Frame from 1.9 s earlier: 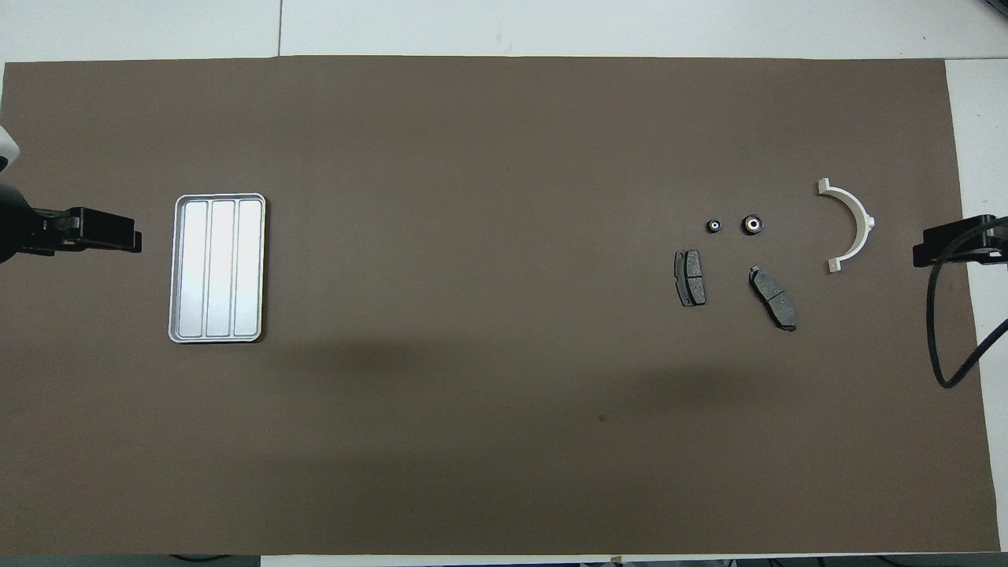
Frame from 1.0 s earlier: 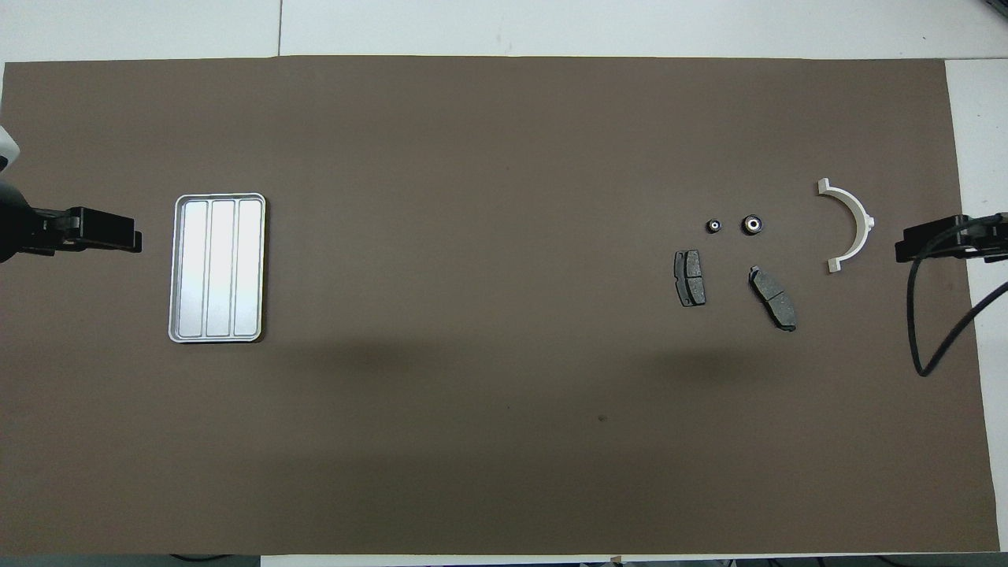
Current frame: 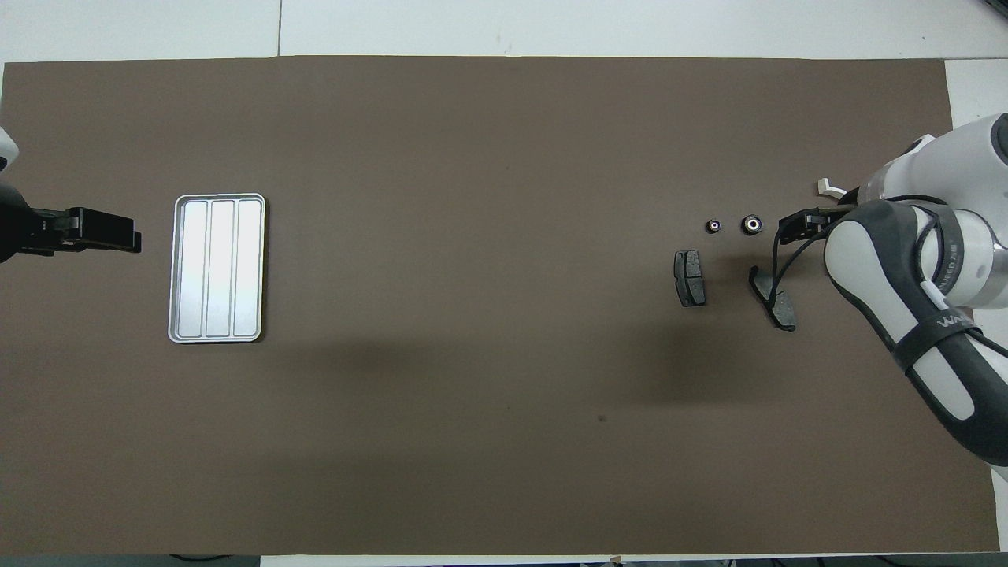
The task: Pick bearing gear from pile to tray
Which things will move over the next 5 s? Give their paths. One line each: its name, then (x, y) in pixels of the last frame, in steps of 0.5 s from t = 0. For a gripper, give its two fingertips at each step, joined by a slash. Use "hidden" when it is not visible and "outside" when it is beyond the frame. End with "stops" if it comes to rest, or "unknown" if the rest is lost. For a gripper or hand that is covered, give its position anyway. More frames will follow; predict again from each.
robot's right gripper: (843, 237)/(786, 237) (796, 235)/(741, 237) (797, 235)/(742, 236) (794, 229)/(740, 231) (790, 229)/(737, 230) (785, 229)/(737, 230) (768, 225)/(748, 226) (752, 222)/(731, 222) (647, 243)/(624, 239) (516, 300)/(494, 294) (514, 302)/(494, 297)

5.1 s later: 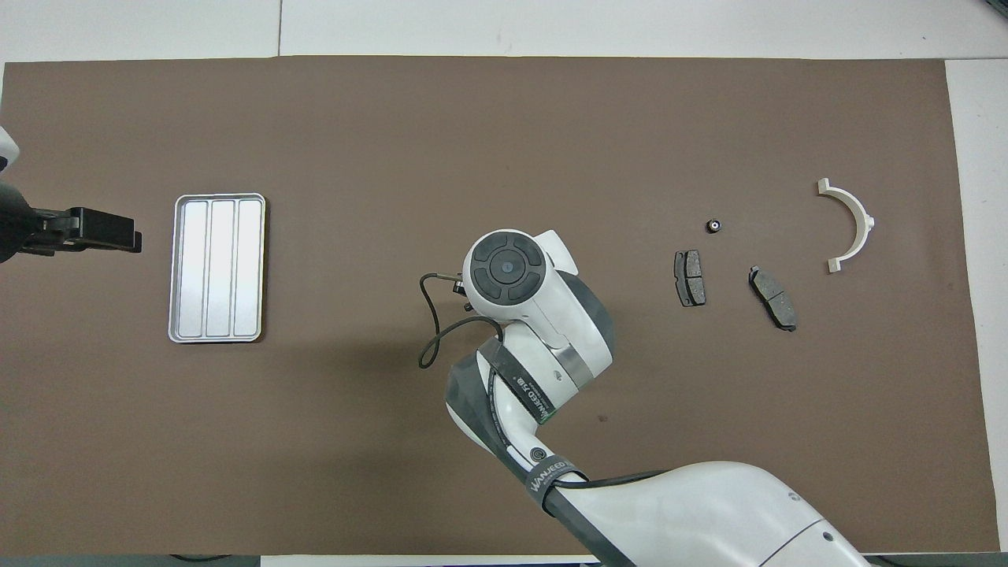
robot's left gripper: (131, 240)/(48, 245) (131, 240)/(48, 245) (131, 240)/(48, 245) (142, 237)/(60, 254) (284, 250)/(211, 273) (442, 251)/(383, 275) (520, 271)/(471, 297) (519, 277)/(473, 305) (527, 283)/(481, 311) (524, 287)/(483, 313) (511, 293)/(494, 303)
robot's right gripper: (514, 303)/(494, 297) (518, 307)/(499, 302) (522, 307)/(495, 299) (612, 246)/(566, 240) (702, 225)/(657, 227) (737, 225)/(694, 230) (737, 225)/(698, 230) (730, 230)/(702, 234) (713, 227)/(700, 229) (710, 214)/(696, 215) (711, 215)/(697, 216)

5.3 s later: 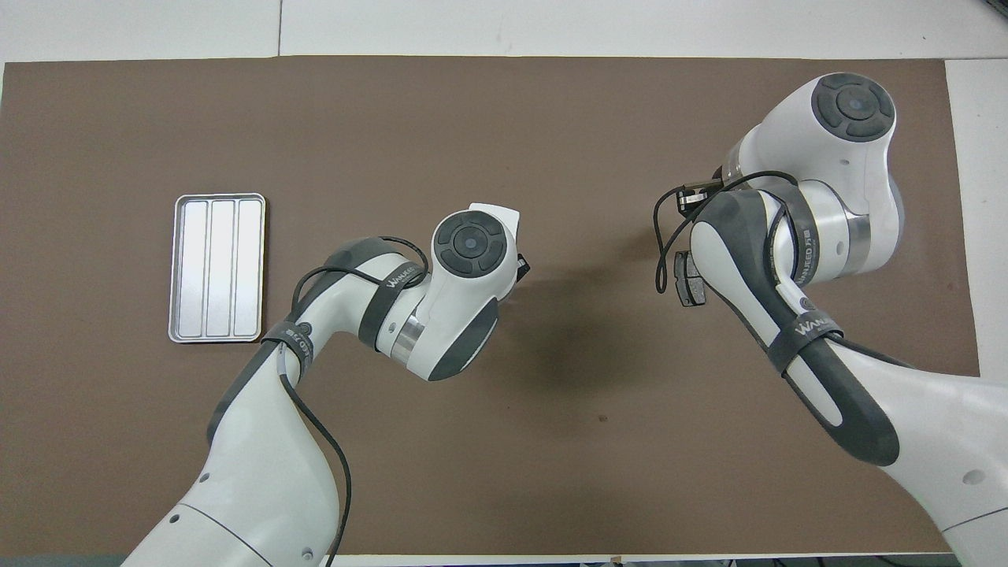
larger black bearing gear: hidden (375, 260) (263, 270) (216, 284) (214, 292) (217, 297) hidden hidden hidden (217, 299) (217, 299)
robot's left gripper: (497, 287)/(480, 299) (365, 271)/(345, 280) (232, 268)/(210, 273) (215, 288)/(194, 290) (219, 289)/(199, 292) (224, 293)/(203, 296) (231, 292)/(195, 297) (307, 235)/(251, 259) (489, 252)/(441, 286) (510, 261)/(464, 292) (517, 279)/(481, 304)
robot's right gripper: (710, 215)/(696, 216) (617, 240)/(602, 240) (512, 297)/(498, 296) (507, 301)/(495, 300) (518, 304)/(489, 299) (558, 257)/(507, 247) (757, 146)/(700, 166) (927, 185)/(854, 203) (958, 212)/(874, 217) (953, 215)/(865, 219) (956, 226)/(871, 227)

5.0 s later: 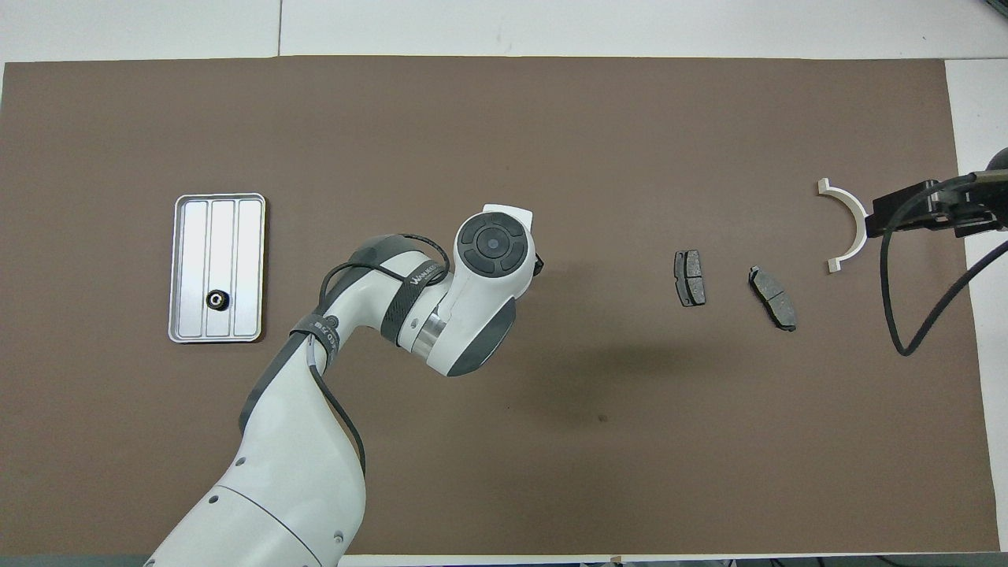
robot's left gripper: (516, 279)/(481, 303) (501, 283)/(490, 291) (381, 242)/(368, 249) (236, 229)/(221, 232) (220, 232)/(206, 234) (224, 243)/(210, 245) (228, 246)/(210, 248) (234, 229)/(178, 237) (171, 226)/(105, 236) (134, 248)/(58, 260) (138, 248)/(61, 259)
robot's right gripper: (957, 226)/(872, 227) (954, 228)/(870, 229) (955, 230)/(870, 230) (973, 234)/(885, 234) (983, 235)/(893, 236) stops

